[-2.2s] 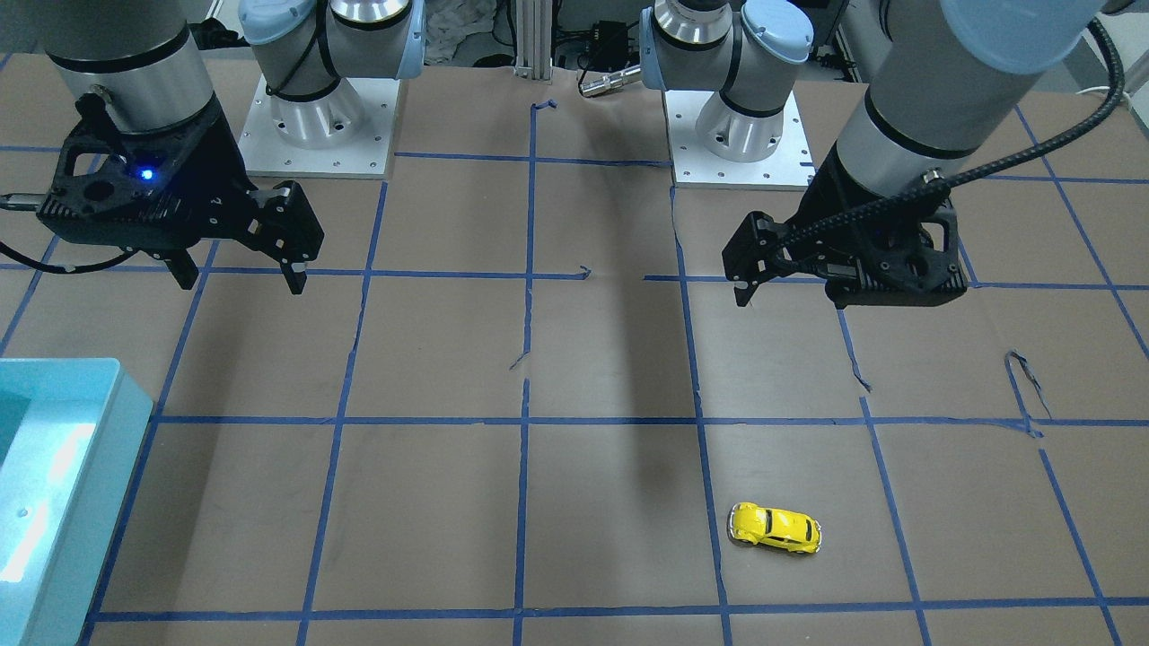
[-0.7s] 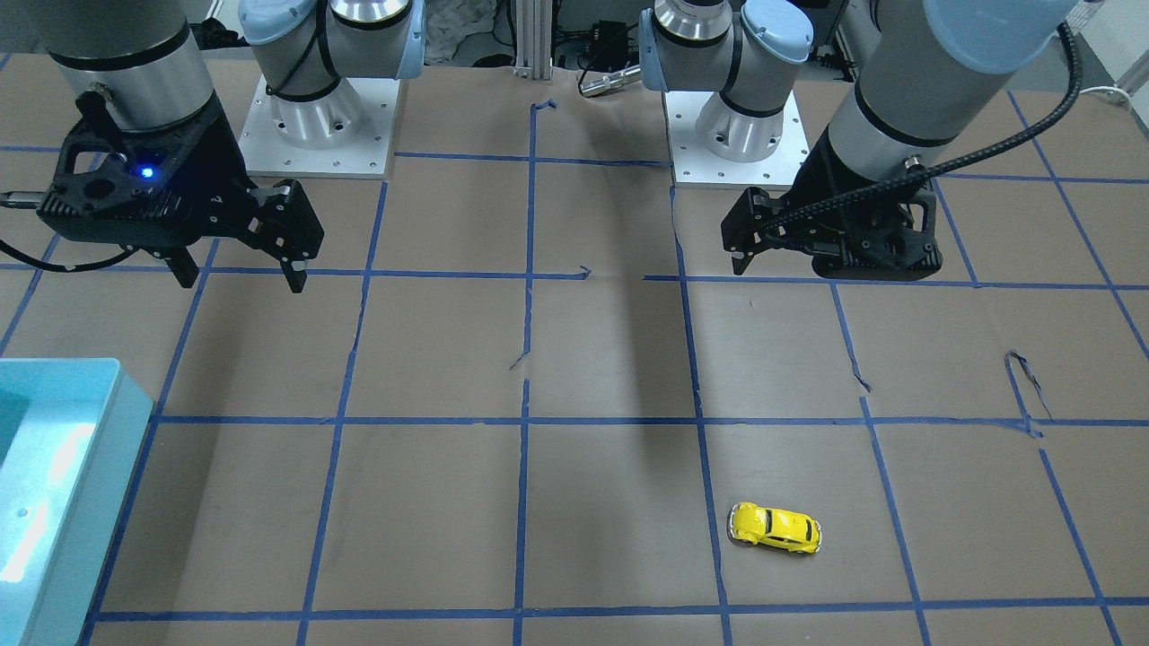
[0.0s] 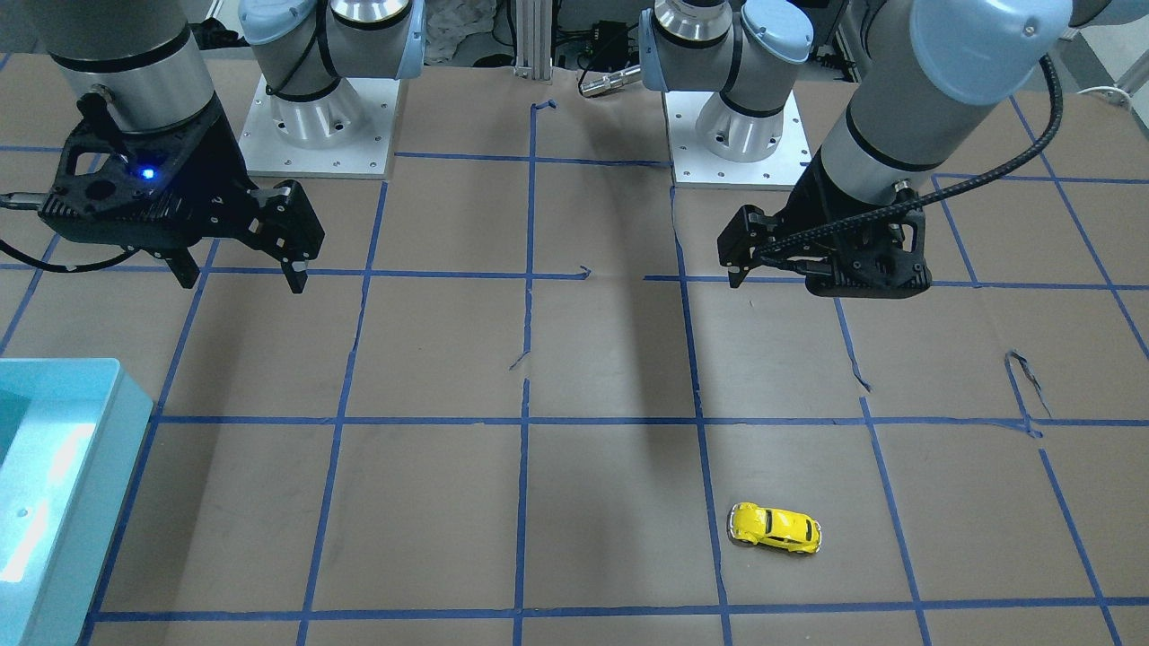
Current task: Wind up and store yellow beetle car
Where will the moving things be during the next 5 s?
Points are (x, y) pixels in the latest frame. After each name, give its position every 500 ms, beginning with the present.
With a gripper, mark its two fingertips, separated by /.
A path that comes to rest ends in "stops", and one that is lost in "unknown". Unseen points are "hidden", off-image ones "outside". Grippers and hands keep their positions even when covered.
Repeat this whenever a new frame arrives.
yellow beetle toy car: (774, 528) (774, 528) (774, 528) (774, 528) (774, 528) (774, 528) (774, 528) (774, 528) (774, 528) (772, 528) (750, 527)
robot's left gripper: (814, 290)/(736, 285) (814, 301)/(736, 297) (816, 326)/(738, 327) (808, 358)/(747, 394) (792, 388)/(754, 445) (772, 418)/(756, 486) (759, 441)/(752, 508) (752, 464)/(747, 530) (752, 471)/(748, 536) (757, 476)/(755, 534) (754, 491)/(754, 523)

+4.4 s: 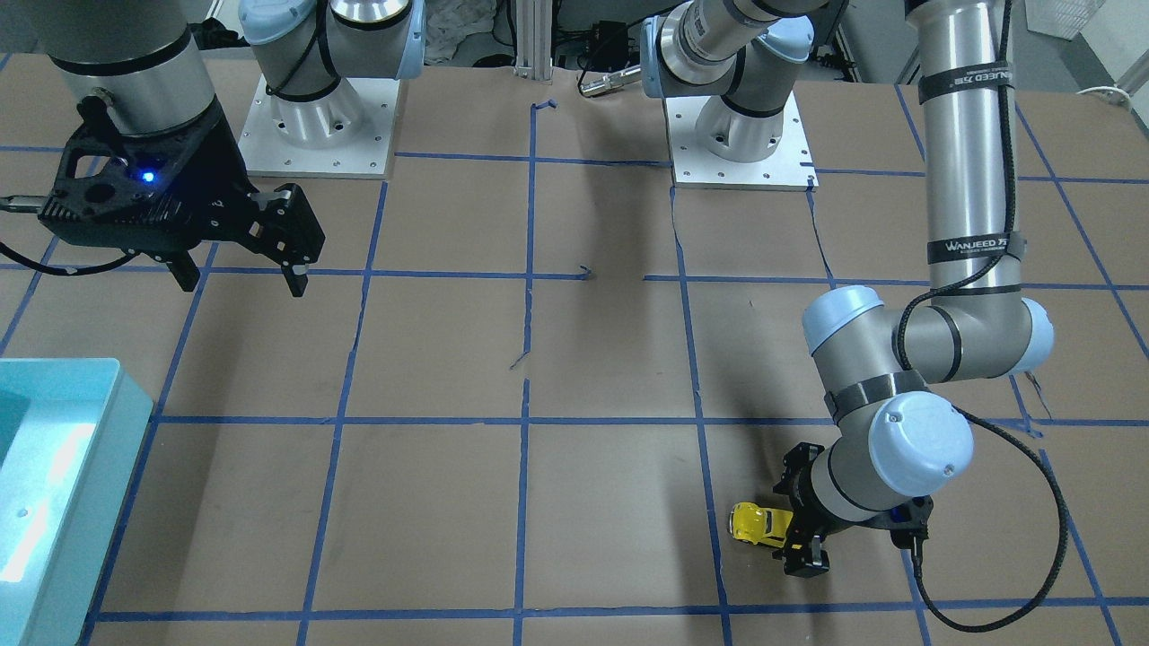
yellow beetle toy car: (774, 528) (752, 527) (730, 526) (694, 524) (680, 522) (680, 522) (718, 526) (756, 530) (798, 528) (841, 523) (738, 515)
robot's left gripper: (757, 475)/(755, 535) (755, 491)/(754, 523) (723, 493)/(725, 526) (675, 487)/(680, 521) (658, 487)/(661, 520) (660, 487)/(661, 519) (693, 492)/(695, 524) (735, 496)/(737, 528) (775, 495)/(778, 526) (816, 490)/(820, 521) (850, 483)/(855, 514)

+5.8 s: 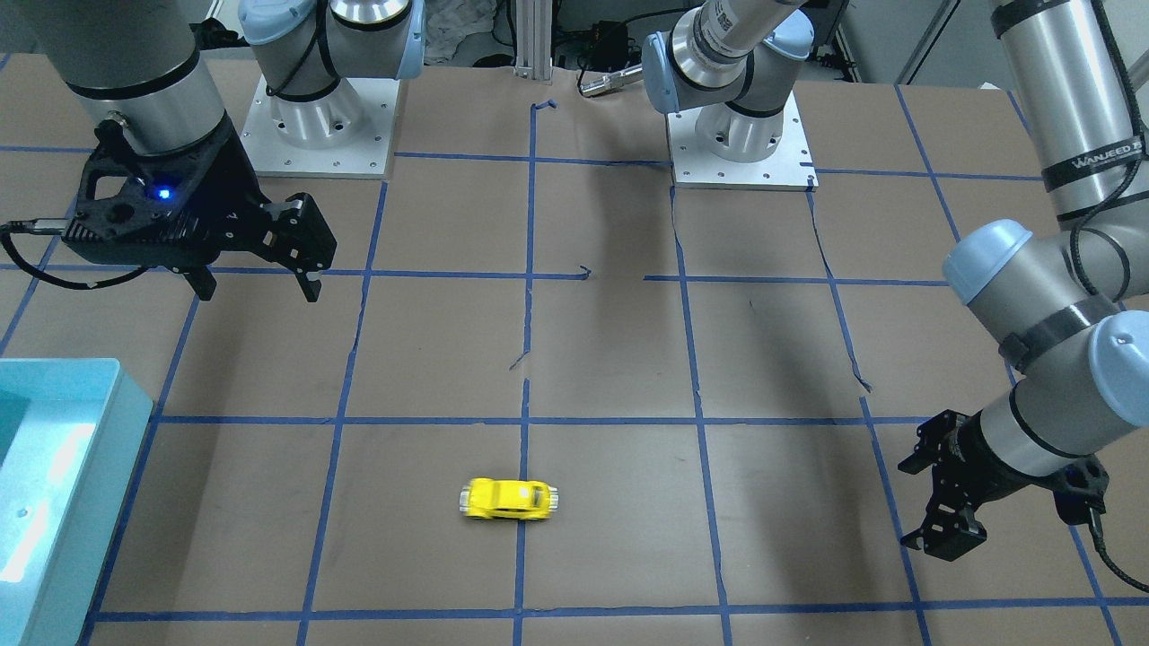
yellow beetle toy car: (508, 499) (377, 483) (245, 467) (215, 463) (215, 463) (215, 463) (215, 463) (210, 463) (191, 461) (173, 460) (126, 470)
robot's left gripper: (876, 463)/(875, 530) (955, 445)/(902, 485) (960, 416)/(876, 425) (900, 365)/(810, 362) (870, 332)/(783, 325) (858, 331)/(774, 325) stops
robot's right gripper: (310, 291)/(208, 284) (310, 290)/(209, 284) (311, 289)/(210, 283) (292, 295)/(187, 311) (251, 300)/(158, 336) (223, 350)/(159, 411) (208, 371)/(180, 438) (196, 393)/(187, 456) (199, 410)/(196, 450) (178, 420)/(174, 453) (39, 411)/(27, 451)

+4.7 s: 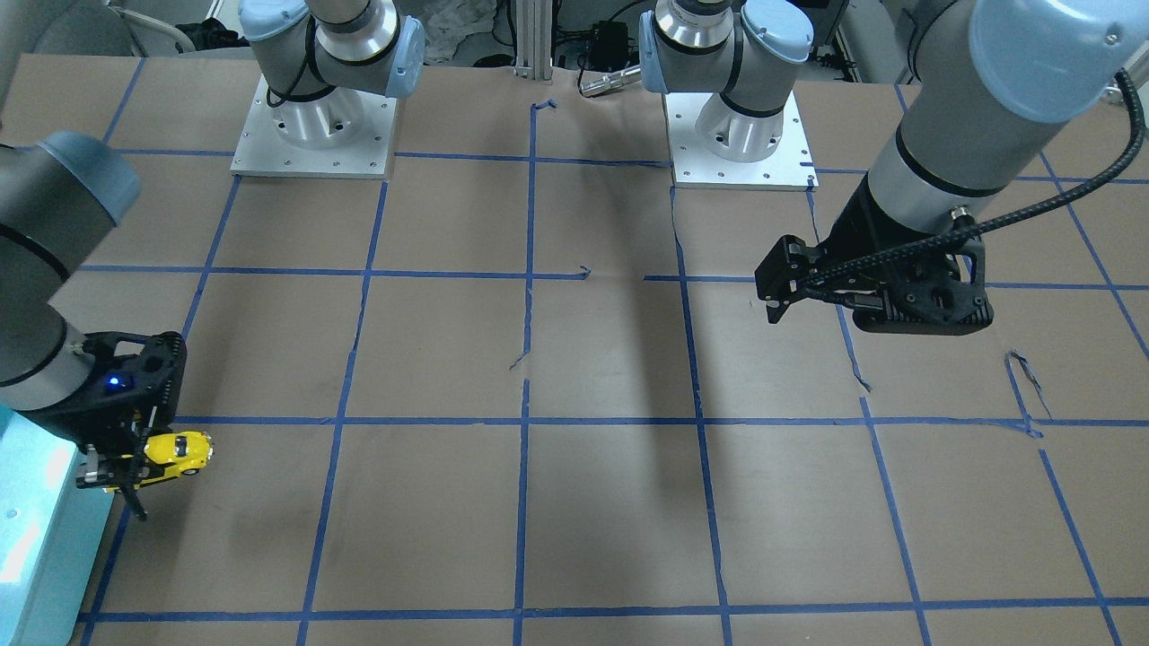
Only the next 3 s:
yellow beetle toy car: (165, 459) (93, 479) (22, 498) (10, 491) (15, 487) stops
robot's right gripper: (136, 414)/(130, 450) outside outside outside outside outside (107, 378)/(29, 455)

